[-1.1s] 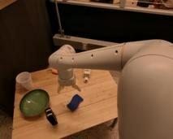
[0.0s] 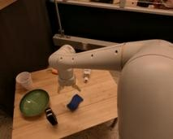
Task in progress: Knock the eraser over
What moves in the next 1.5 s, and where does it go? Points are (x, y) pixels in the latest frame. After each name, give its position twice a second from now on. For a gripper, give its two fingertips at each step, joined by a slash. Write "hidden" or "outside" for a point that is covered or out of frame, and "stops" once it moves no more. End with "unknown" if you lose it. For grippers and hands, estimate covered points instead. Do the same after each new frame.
robot's right gripper: (59, 91)/(79, 89) (59, 91)/(79, 89) (61, 94)/(79, 93) (68, 106)/(73, 106)

